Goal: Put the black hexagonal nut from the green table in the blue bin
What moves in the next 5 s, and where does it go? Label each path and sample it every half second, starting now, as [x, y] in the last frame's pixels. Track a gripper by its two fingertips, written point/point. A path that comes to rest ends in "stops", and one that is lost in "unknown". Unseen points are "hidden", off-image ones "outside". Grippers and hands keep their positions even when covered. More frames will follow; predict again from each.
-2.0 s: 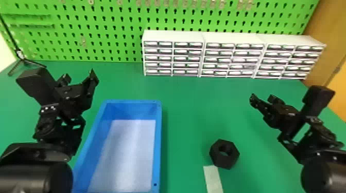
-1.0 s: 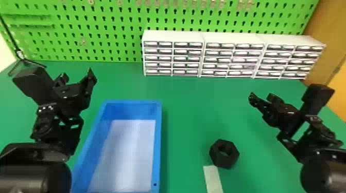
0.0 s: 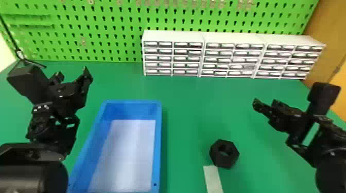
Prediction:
robot's left gripper: [65, 71]/[88, 67] [58, 72]/[81, 67] [55, 72]/[79, 68] [49, 74]/[73, 70] [48, 75]/[72, 71] [46, 76]/[70, 71] [46, 75]/[70, 71] [47, 76]/[71, 71] [48, 75]/[72, 71] [52, 75]/[76, 71] [56, 75]/[80, 71]
robot's right gripper: [255, 98]/[271, 99] [259, 114]/[276, 116] [256, 128]/[274, 129] [246, 143]/[264, 143] [246, 145]/[263, 145] [247, 146]/[265, 145] [247, 144]/[265, 144] [246, 144]/[264, 144] [244, 143]/[261, 142] [233, 139]/[250, 138] [223, 144]/[239, 142]

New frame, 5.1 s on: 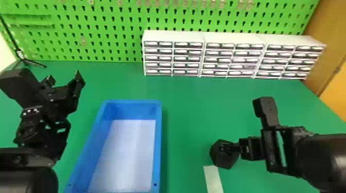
black hexagonal nut: [224, 154] [224, 154] [224, 154] [224, 154] [224, 154] [224, 154] [224, 154] [226, 155] [224, 156] [223, 151] [225, 140]
robot's right gripper: [222, 145]/[238, 143] [216, 145]/[232, 143] [214, 143]/[230, 141] [208, 144]/[223, 141] [207, 148]/[222, 146] [206, 150]/[221, 147] [206, 151]/[221, 148] [206, 154]/[221, 151] [207, 155]/[221, 152] [211, 154]/[215, 153] [211, 151]/[215, 150]

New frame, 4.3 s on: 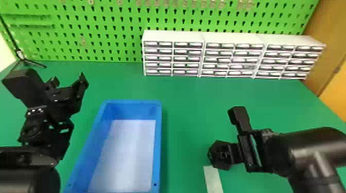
black hexagonal nut: [222, 155] [224, 145] [227, 134] [232, 113] [223, 81] [185, 72] [161, 92] [136, 112] [112, 133] [125, 140] [138, 148]
robot's left gripper: [61, 77]/[84, 73] [62, 77]/[84, 73] [61, 77]/[84, 73] [64, 76]/[87, 73] [66, 77]/[88, 73] stops
robot's right gripper: [210, 154]/[215, 153] [211, 153]/[215, 152] [214, 145]/[218, 144] [222, 111]/[227, 110] [212, 80]/[217, 79] [175, 72]/[180, 71] [131, 89]/[135, 86] [112, 99]/[117, 95] [111, 106]/[125, 95] [113, 106]/[127, 95] [129, 97]/[144, 88]

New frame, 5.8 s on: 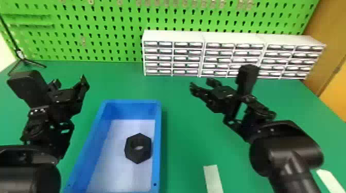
robot's left gripper: [63, 79]/[85, 76] [58, 79]/[80, 76] [53, 78]/[76, 74] [54, 78]/[76, 74] [56, 78]/[79, 74] [59, 76]/[81, 72] stops
robot's right gripper: [188, 81]/[203, 77] [230, 84]/[245, 83] [263, 89]/[279, 91] [278, 92]/[296, 95] [274, 91]/[291, 94] [270, 89]/[288, 91] [270, 89]/[287, 91] stops

